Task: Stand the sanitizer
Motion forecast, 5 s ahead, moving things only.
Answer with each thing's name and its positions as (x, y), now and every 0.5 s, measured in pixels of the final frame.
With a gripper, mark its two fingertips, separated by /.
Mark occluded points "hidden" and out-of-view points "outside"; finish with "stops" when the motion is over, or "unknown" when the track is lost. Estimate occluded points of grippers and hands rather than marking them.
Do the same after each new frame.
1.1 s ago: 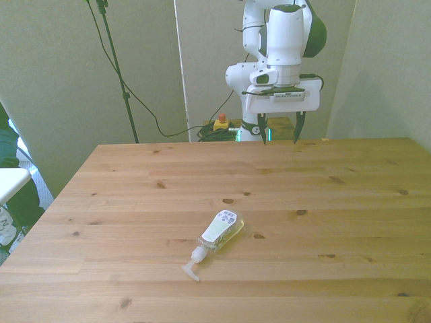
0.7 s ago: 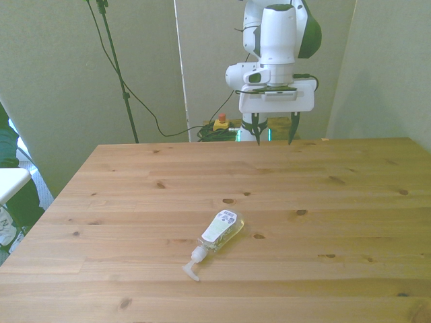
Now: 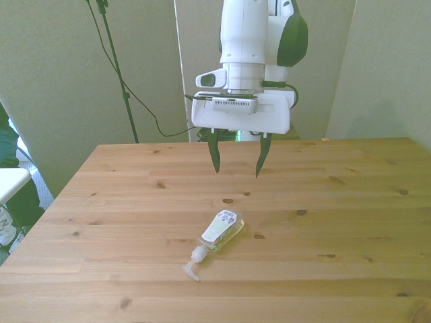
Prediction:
clear sanitizer pump bottle: (217, 238) (217, 238) (217, 238) (217, 238) (217, 238) (217, 238) (213, 238) (215, 239) (225, 227) (238, 223) (240, 221)
robot gripper: (218, 172)/(257, 177) (201, 205)/(239, 215) (185, 238)/(222, 252) (179, 256)/(215, 271) (179, 260)/(211, 275) (179, 260)/(203, 272) (180, 260)/(191, 267) (183, 263)/(193, 271) (197, 233)/(209, 236) (220, 207)/(230, 211) (224, 202)/(236, 205)

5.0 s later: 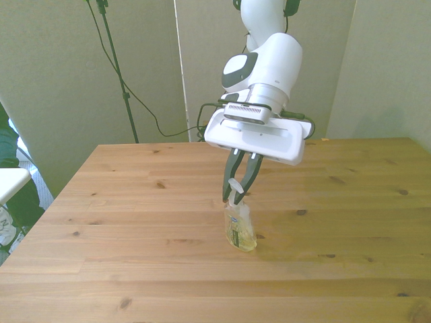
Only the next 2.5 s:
clear sanitizer pump bottle: (240, 221) (242, 219) (241, 219) (239, 215) (228, 200) (228, 200)
robot gripper: (224, 202)/(236, 205) (226, 199)/(238, 203) (220, 197)/(249, 207) (217, 194)/(255, 208) (210, 180)/(243, 191) (222, 172)/(255, 182)

